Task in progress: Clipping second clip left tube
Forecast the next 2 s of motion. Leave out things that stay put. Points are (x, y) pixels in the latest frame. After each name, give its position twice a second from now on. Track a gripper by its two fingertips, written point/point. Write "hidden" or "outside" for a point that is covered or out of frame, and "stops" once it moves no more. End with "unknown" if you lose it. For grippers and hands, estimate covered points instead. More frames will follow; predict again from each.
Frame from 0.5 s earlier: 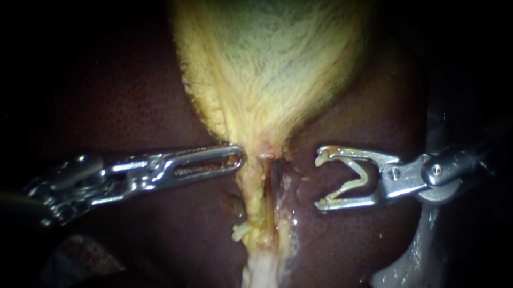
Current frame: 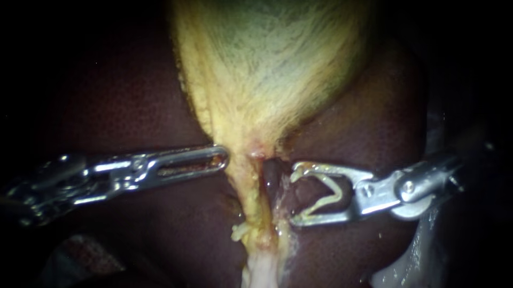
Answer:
white surgical clip: (319, 193) (297, 196) (276, 199) (257, 211) (247, 220)
left gripper: (227, 154)/(228, 159) (220, 158)/(221, 163) (213, 162)/(214, 167) (220, 162)/(221, 167) (230, 161)/(231, 166)
right gripper: (294, 167)/(291, 222) (276, 173)/(272, 224) (257, 179)/(252, 226) (238, 193)/(233, 233) (227, 208)/(223, 230)

